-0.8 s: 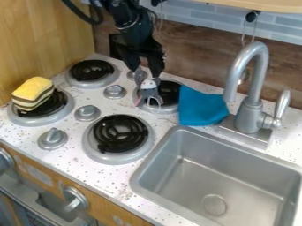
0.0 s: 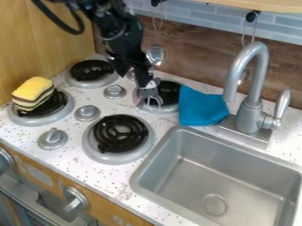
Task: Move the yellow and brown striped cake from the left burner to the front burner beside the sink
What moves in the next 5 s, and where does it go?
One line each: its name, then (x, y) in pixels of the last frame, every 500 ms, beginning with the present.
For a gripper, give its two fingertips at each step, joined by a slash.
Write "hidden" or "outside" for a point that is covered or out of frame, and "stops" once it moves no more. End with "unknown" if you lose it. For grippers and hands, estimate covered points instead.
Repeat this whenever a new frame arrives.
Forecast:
yellow and brown striped cake: (33, 93) (33, 93) (33, 93) (33, 93) (32, 92) (32, 91) (34, 89) (37, 88) (40, 83) (48, 78) (66, 94)
black robot gripper: (122, 76)/(143, 87) (73, 72)/(95, 84) (24, 68)/(46, 81) (6, 73)/(27, 86) (8, 83)/(29, 96) (10, 94)/(31, 106) (14, 95)/(29, 105) (18, 96)/(29, 104) (21, 92)/(30, 98) (25, 90)/(35, 96) (41, 109)/(50, 115)

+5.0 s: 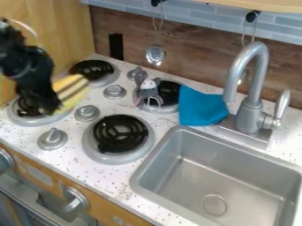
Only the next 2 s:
yellow and brown striped cake: (66, 94) (98, 105) (105, 112) (107, 119) (109, 123)
black robot gripper: (41, 109)/(50, 115) (74, 120)/(82, 125) (80, 123)/(92, 133) (79, 124)/(97, 140) (78, 125)/(100, 144)

